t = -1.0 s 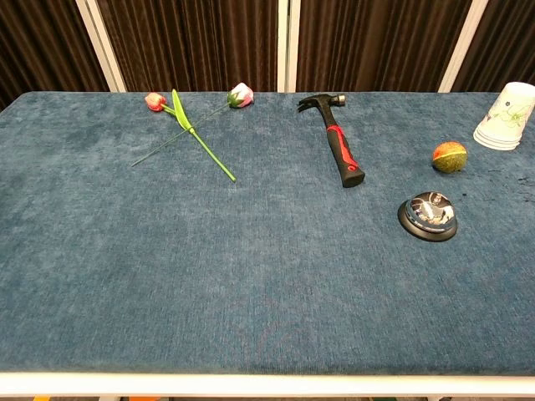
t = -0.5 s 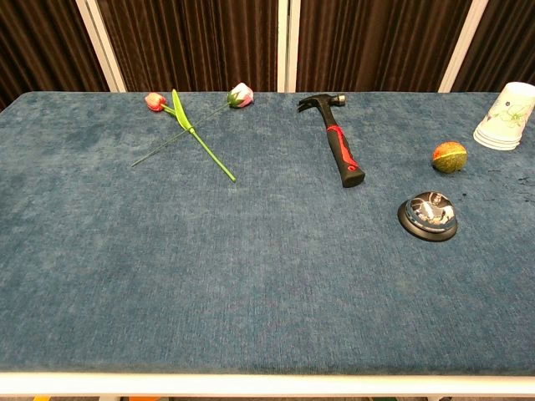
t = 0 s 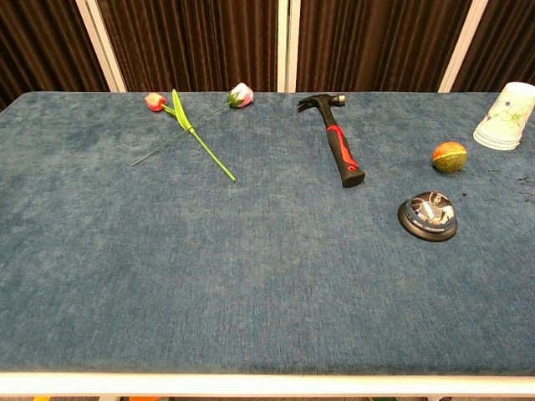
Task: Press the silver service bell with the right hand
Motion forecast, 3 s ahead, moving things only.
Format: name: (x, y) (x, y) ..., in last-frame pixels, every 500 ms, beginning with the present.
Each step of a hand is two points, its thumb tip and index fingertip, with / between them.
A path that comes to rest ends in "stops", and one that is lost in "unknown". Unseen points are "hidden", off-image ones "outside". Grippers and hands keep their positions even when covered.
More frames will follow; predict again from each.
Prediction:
right robot hand: outside (529, 185)/(507, 148) (500, 215)/(450, 185) (485, 225)/(436, 191) (487, 223)/(438, 191) (487, 219)/(439, 189) (489, 224)/(440, 191)

